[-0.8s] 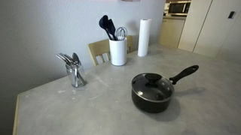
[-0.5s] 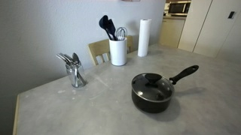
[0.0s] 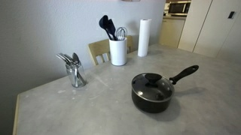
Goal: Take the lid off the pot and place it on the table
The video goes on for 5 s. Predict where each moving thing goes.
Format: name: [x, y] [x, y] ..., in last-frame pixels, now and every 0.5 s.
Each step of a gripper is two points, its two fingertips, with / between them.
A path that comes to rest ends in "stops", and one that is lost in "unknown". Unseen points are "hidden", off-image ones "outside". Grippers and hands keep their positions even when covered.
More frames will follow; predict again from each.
gripper: outside outside [209, 31]/[213, 38] [206, 30]/[211, 36] [178, 34]/[186, 43] [158, 46]/[164, 56] [153, 49]/[159, 59] [155, 55]/[159, 65] [154, 69]/[158, 80] [152, 70]/[156, 83] [152, 78]/[155, 87]

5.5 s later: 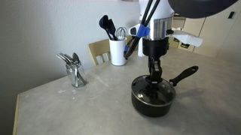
glass lid with black knob: [153, 89] [159, 81] [165, 72] [176, 62] [189, 56] [199, 50] [202, 51] [195, 60] [190, 64] [188, 69] [187, 69]
gripper: [152, 81]/[154, 86] [157, 74]/[159, 79] [161, 61]/[163, 67] [175, 55]/[178, 59] [184, 48]/[188, 51] [197, 43]/[201, 45] [202, 45]/[206, 47] [194, 56]/[198, 58] [189, 60]/[193, 63] [187, 64]/[190, 67] [186, 63]/[190, 67]

